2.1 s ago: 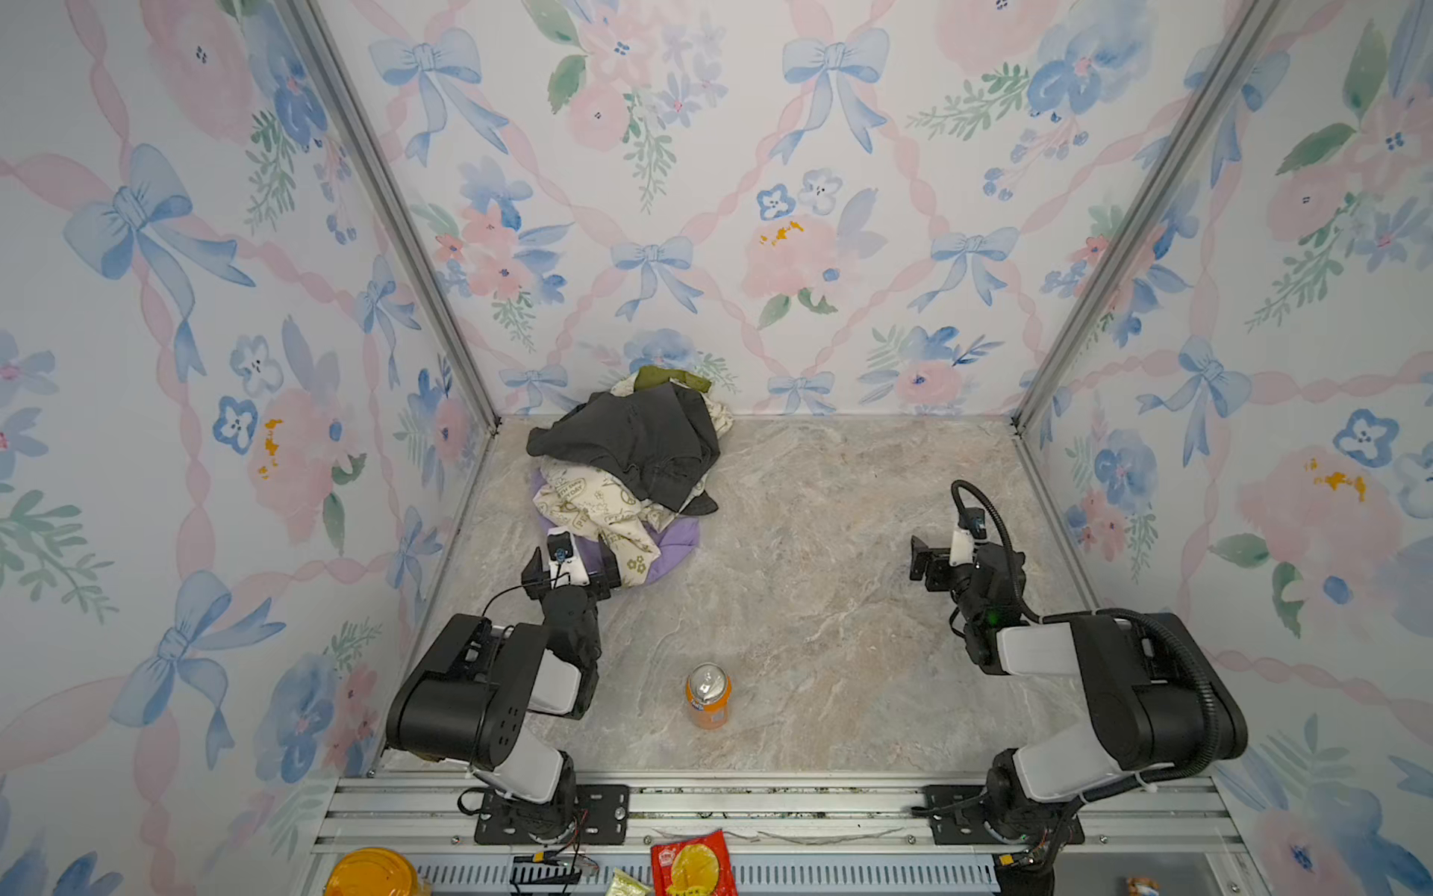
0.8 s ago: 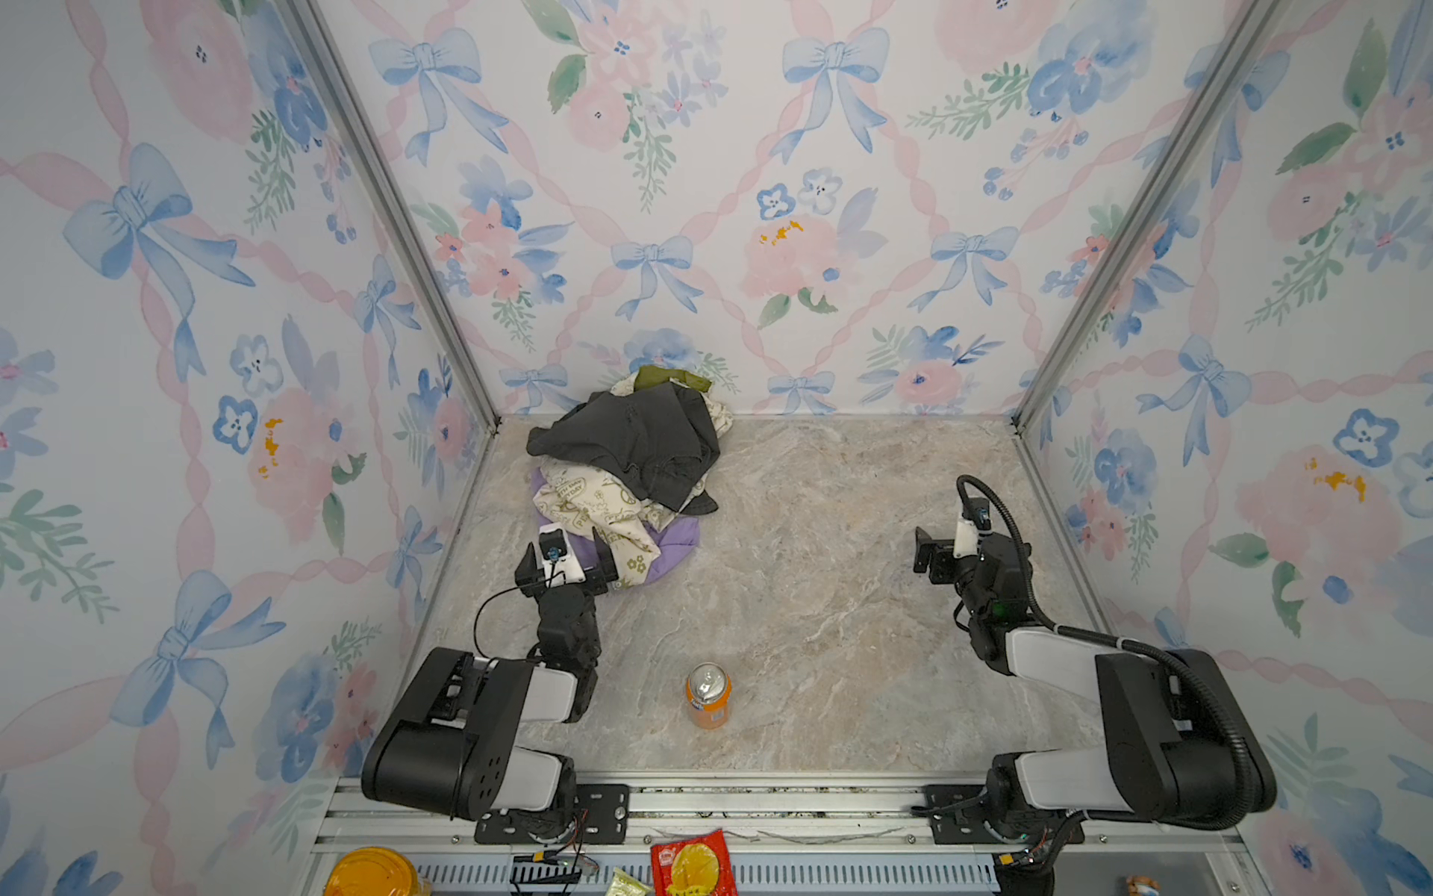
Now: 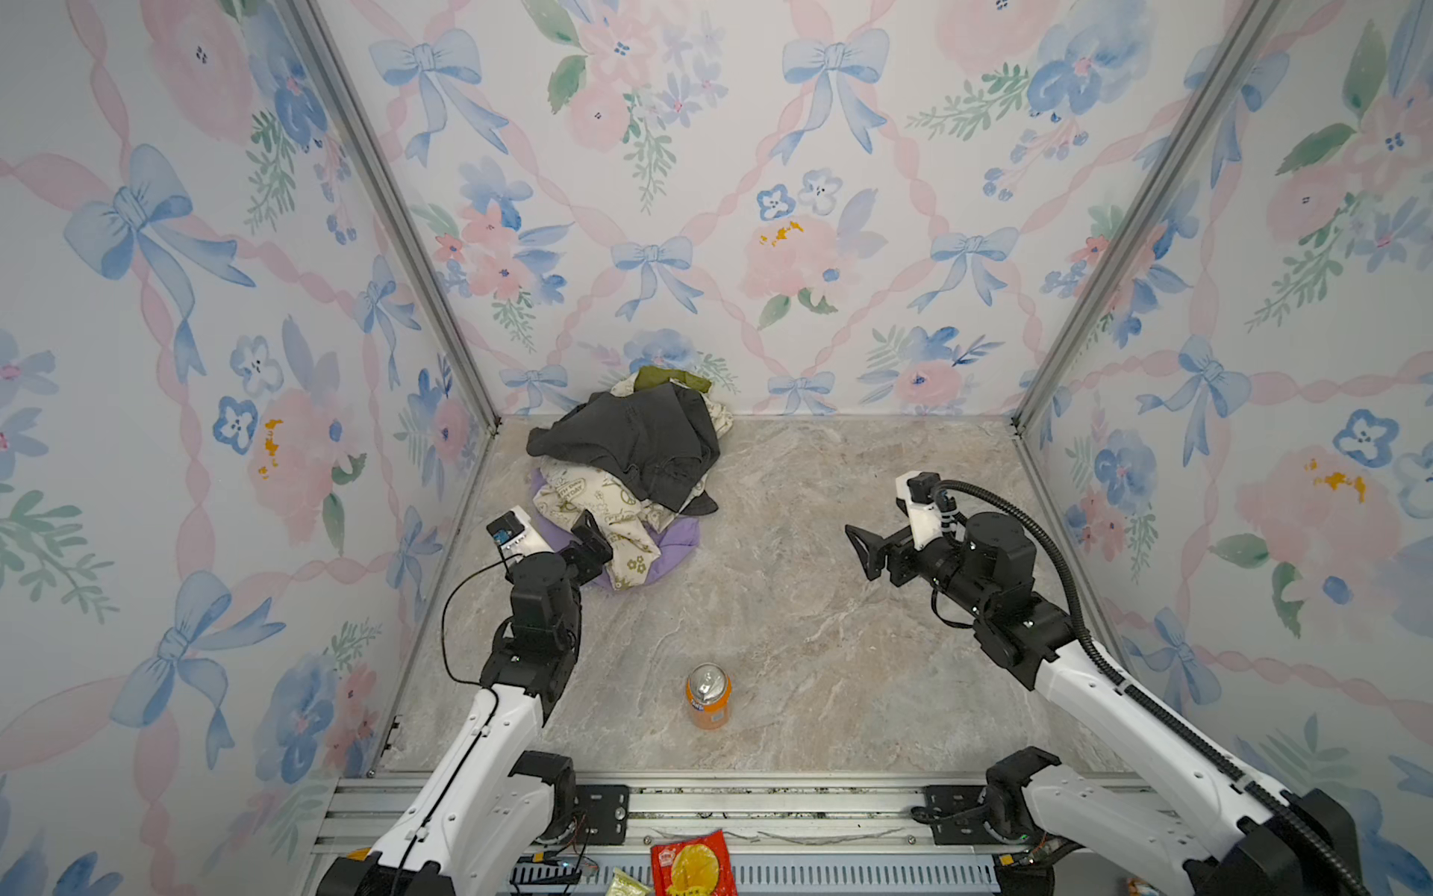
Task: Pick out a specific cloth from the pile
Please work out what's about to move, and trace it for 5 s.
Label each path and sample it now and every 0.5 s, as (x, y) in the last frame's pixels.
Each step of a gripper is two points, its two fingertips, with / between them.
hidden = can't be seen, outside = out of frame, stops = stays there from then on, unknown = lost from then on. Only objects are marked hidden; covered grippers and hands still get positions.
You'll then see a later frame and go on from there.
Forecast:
purple shirt: (616, 531) (616, 531) (616, 531) (611, 540) (605, 550) (586, 547) (561, 526) (580, 501) (623, 503) (652, 550) (658, 556)
robot's left gripper: (542, 543)/(588, 514) (561, 577)/(588, 546) (578, 584)/(589, 570) (589, 561)/(590, 560) (579, 533)/(580, 531) (562, 496)/(563, 495) (544, 440)/(545, 439) (561, 377)/(563, 376) (660, 387)/(662, 386) (665, 465)/(715, 456) (576, 541)/(623, 510)
robot's right gripper: (846, 528)/(895, 502) (799, 583)/(835, 539) (800, 594)/(836, 547) (802, 597)/(839, 551) (797, 601)/(832, 557) (800, 595)/(838, 553) (807, 588)/(848, 549) (811, 580)/(854, 543) (824, 567)/(872, 536) (835, 560)/(885, 534) (820, 568)/(866, 541)

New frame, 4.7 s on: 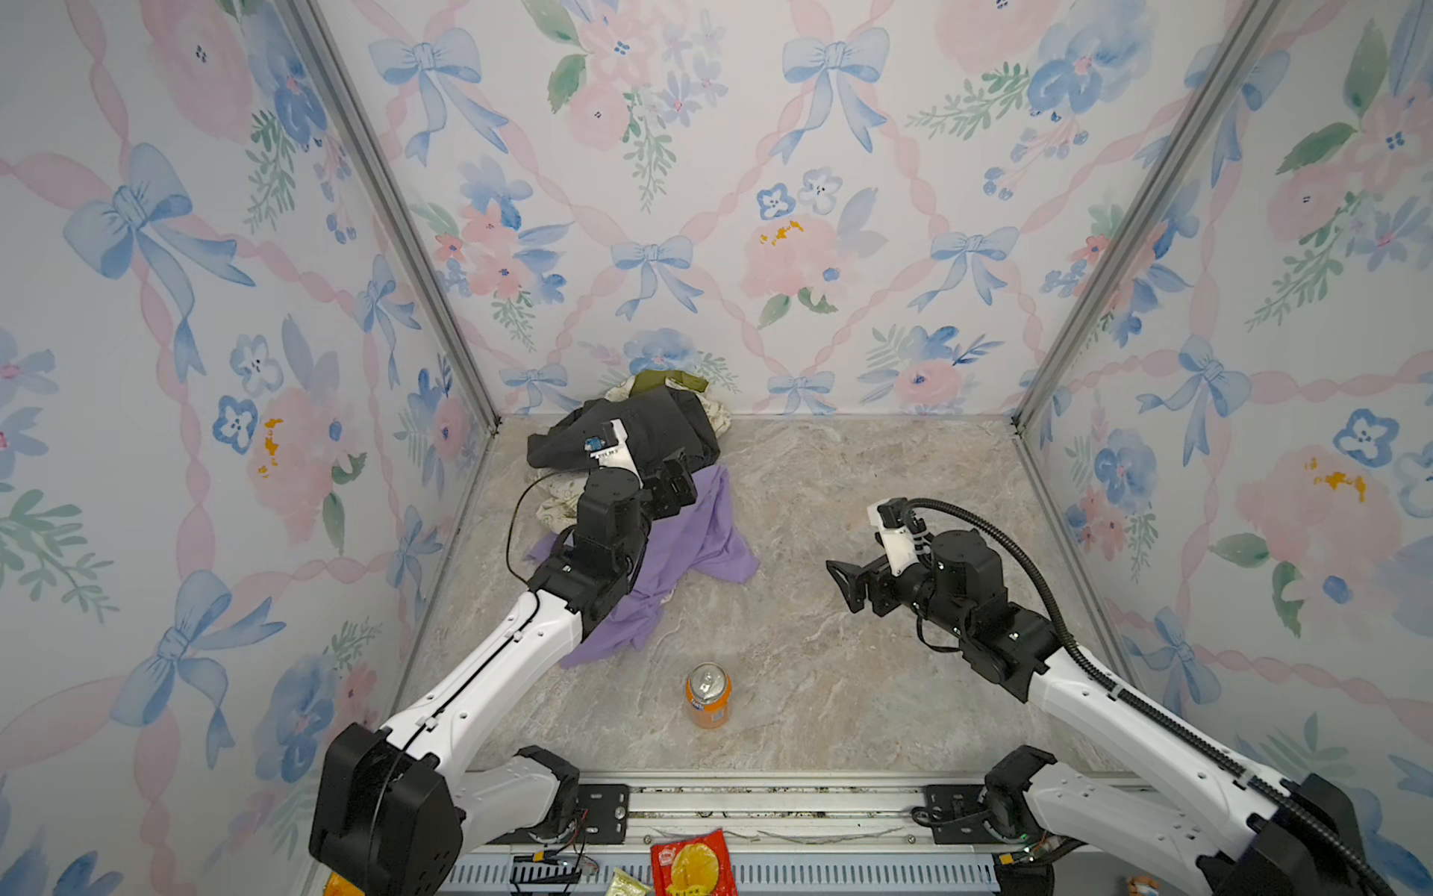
purple shirt: (658, 560) (658, 553) (658, 553) (674, 516) (699, 490) (758, 509) (817, 528) (852, 539) (848, 536) (874, 497) (920, 432)
robot's left gripper: (628, 469)/(683, 453) (577, 568)/(619, 535) (609, 561)/(618, 553) (620, 494)/(622, 493) (695, 388)/(697, 387) (803, 328)/(806, 328) (861, 456)/(897, 461) (777, 475)/(830, 483) (717, 519)/(775, 530) (690, 519)/(750, 528) (678, 512)/(738, 517)
robot's right gripper: (828, 564)/(876, 537) (818, 568)/(863, 541) (818, 568)/(862, 541) (821, 565)/(866, 537) (824, 563)/(870, 536) (854, 545)/(907, 526) (939, 536)/(1000, 543) (886, 557)/(940, 563) (859, 551)/(894, 557) (900, 471)/(901, 472) (972, 351)/(974, 352)

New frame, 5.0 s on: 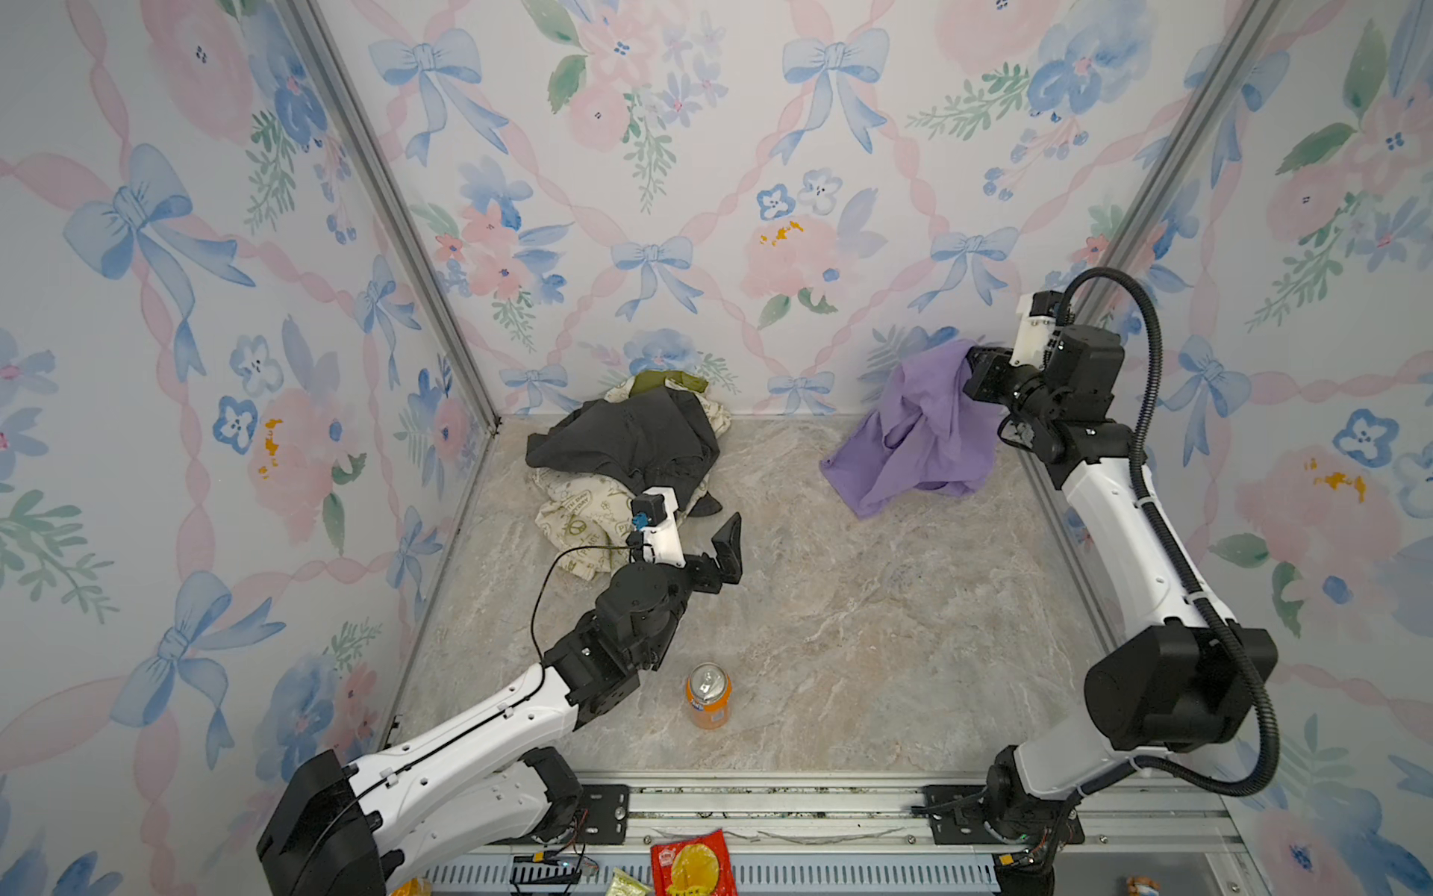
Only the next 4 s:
purple shirt: (920, 432) (923, 497) stops
robot's left gripper: (678, 512)/(738, 517) (671, 520)/(732, 522) (661, 520)/(723, 520) (642, 526)/(705, 523) (611, 533)/(674, 524) (551, 549)/(613, 531) (530, 568)/(591, 552) (547, 559)/(607, 551) (560, 552)/(619, 550)
robot's right gripper: (972, 351)/(974, 352) (969, 543)/(998, 554) (943, 502)/(979, 511) (918, 545)/(933, 547) (913, 563)/(931, 565) (929, 509)/(977, 514) (940, 539)/(998, 548) (922, 551)/(978, 552) (917, 534)/(972, 533)

